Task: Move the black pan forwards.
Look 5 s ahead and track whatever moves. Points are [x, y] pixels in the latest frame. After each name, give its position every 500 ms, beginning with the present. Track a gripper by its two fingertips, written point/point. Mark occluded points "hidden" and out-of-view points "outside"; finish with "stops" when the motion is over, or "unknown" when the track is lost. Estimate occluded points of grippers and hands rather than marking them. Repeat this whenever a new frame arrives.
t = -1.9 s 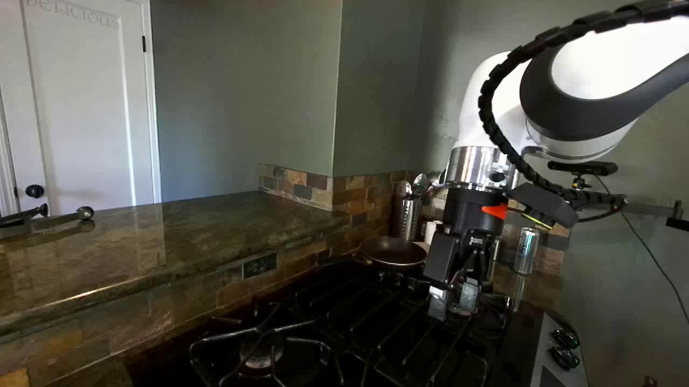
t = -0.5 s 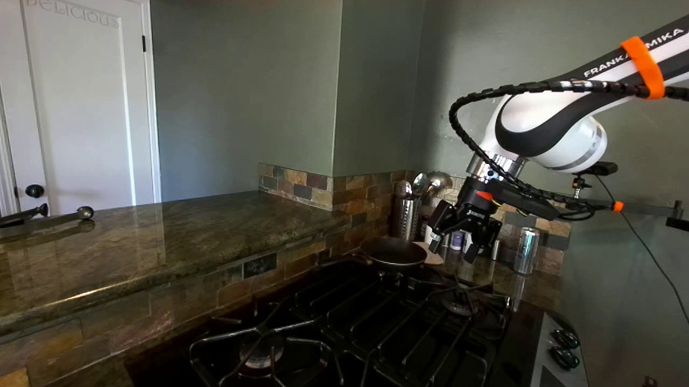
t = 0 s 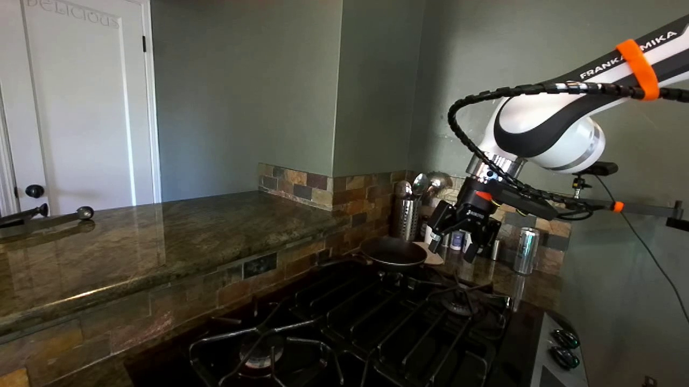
black frying pan: [385, 254] [385, 254] [385, 254] [385, 254] [385, 254] [385, 254] [385, 254] [385, 255] [385, 256] [396, 259] [407, 263]
gripper: [466, 261]/[434, 253] [468, 259]/[435, 250] [461, 251]/[431, 244] [453, 250]/[425, 247] [444, 254]/[417, 252] [440, 260]/[415, 259] [430, 263]/[419, 263] [425, 259]/[421, 259] [425, 259]/[421, 258] [432, 265]/[428, 264] [448, 271]/[443, 270]

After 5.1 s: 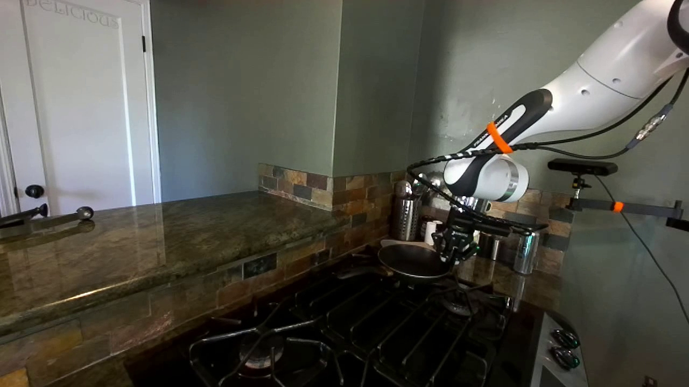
black frying pan: [408, 263] [420, 268] [433, 272] [444, 275] [446, 275] [447, 275] [448, 275] [451, 276] stops
gripper: [450, 271]/[445, 271] [457, 275]/[453, 274] [469, 277]/[465, 276] [483, 278]/[479, 277] [486, 279]/[481, 278] [489, 280]/[484, 279] [491, 282]/[487, 281] [492, 282]/[487, 281] [507, 294]/[489, 293] [515, 288]/[482, 286] [507, 271]/[475, 268]

